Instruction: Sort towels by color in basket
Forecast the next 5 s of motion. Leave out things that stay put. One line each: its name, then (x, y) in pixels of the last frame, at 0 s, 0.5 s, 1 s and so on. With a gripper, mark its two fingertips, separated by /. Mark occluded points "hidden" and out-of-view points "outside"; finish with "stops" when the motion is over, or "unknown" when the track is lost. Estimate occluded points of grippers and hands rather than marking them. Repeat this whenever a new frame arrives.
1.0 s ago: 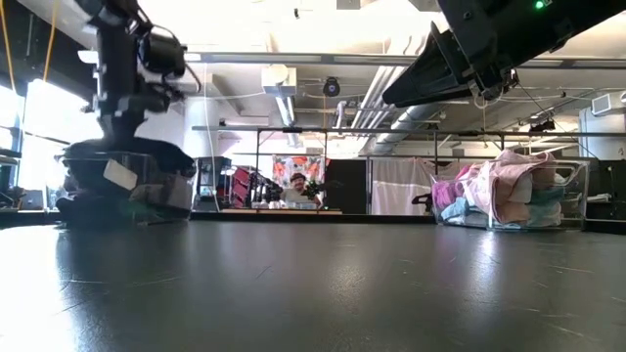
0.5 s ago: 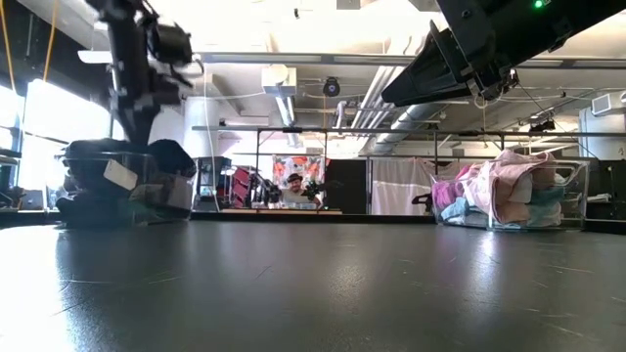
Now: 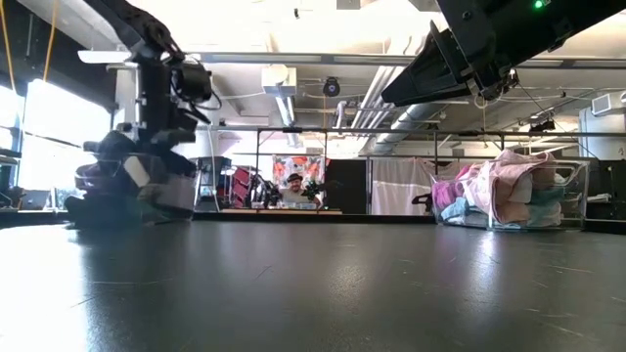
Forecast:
left gripper: (143, 179)/(156, 180) (139, 146)/(152, 147) (140, 141)/(150, 141) (145, 160)/(152, 160) (154, 138)/(160, 137) (163, 115)/(168, 113) (121, 133)/(125, 133) (113, 183)/(118, 183) (111, 156)/(116, 156) (171, 64)/(173, 65) (207, 0)/(209, 3)
right gripper: (381, 95)/(384, 101) (381, 95)/(384, 101) (381, 95)/(384, 101) (381, 95)/(384, 101) (381, 95)/(384, 101) (380, 96)/(383, 102) (462, 107)/(466, 109) (521, 177)/(525, 177) (502, 157)/(507, 158) (513, 61)/(516, 64) (542, 10)/(543, 14)

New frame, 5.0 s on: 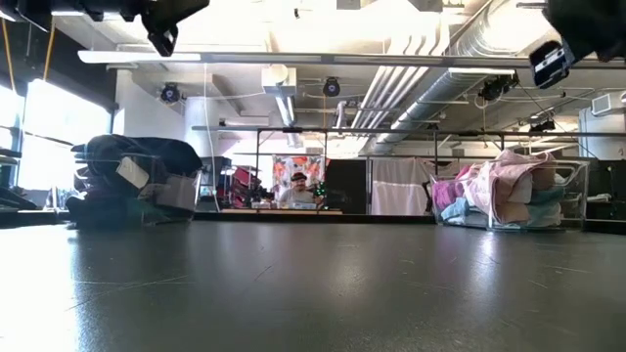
left gripper: (207, 0)/(209, 3) (156, 0)/(159, 0) (146, 17)/(147, 21) (144, 40)/(154, 53) (143, 65)/(158, 80) (143, 70)/(158, 84) stops
right gripper: (542, 10)/(543, 14) (532, 34)/(533, 39) (522, 47)/(523, 52) (512, 65)/(513, 70) (506, 75)/(507, 80) stops

